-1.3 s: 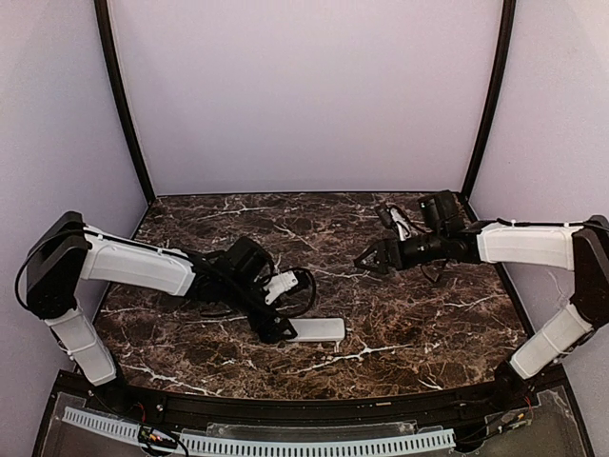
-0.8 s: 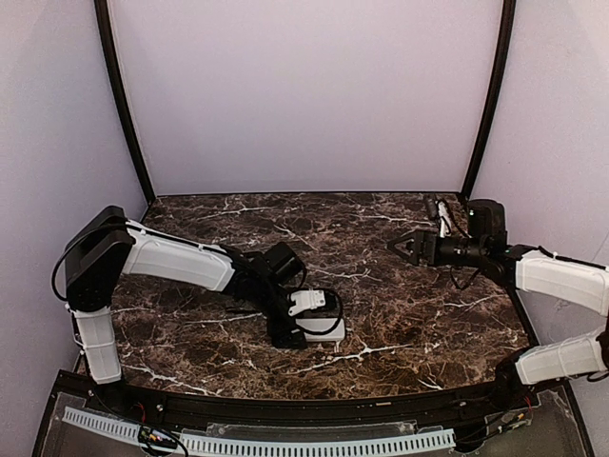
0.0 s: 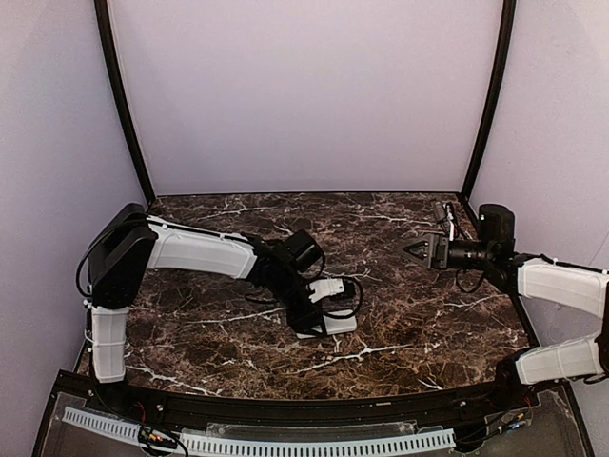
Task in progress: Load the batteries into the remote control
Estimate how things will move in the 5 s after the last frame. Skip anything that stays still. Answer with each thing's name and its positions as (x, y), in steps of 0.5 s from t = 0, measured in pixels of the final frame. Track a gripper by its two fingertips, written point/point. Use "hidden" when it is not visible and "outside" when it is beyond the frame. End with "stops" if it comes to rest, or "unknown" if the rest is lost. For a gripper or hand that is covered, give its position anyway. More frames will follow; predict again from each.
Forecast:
white remote control: (325, 325) (328, 259) (330, 251) (330, 246) (327, 246) (327, 249) (329, 256) (329, 259) (315, 263) (302, 270) (300, 278)
robot's left gripper: (321, 317)/(324, 334) (325, 252)/(330, 265) (331, 247)/(331, 259) (329, 246)/(329, 258) (326, 243)/(327, 256) (293, 218)/(309, 232) (320, 251)/(333, 264) (327, 252)/(336, 259) (325, 256)/(329, 259) (299, 265)/(303, 264) (297, 277)/(301, 276)
robot's right gripper: (397, 248)/(405, 249) (391, 231)/(390, 223) (358, 233)/(352, 222) (338, 230)/(332, 220) (332, 225)/(329, 219) (327, 226)/(336, 228) (327, 236)/(339, 240) (326, 236)/(338, 240) (335, 229)/(351, 236) (362, 221)/(381, 229) (362, 227)/(381, 236)

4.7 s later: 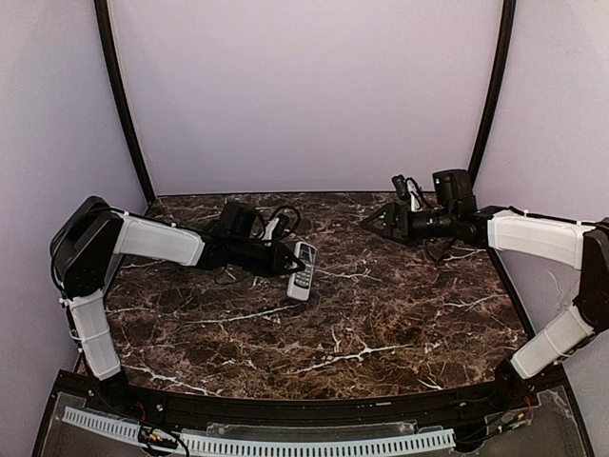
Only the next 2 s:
white remote control: (302, 271) (298, 281) (296, 286) stops
robot's left gripper: (299, 268)/(303, 267) (296, 278)/(300, 276) (290, 282)/(297, 279) (279, 278)/(301, 273) (250, 246)/(280, 247)

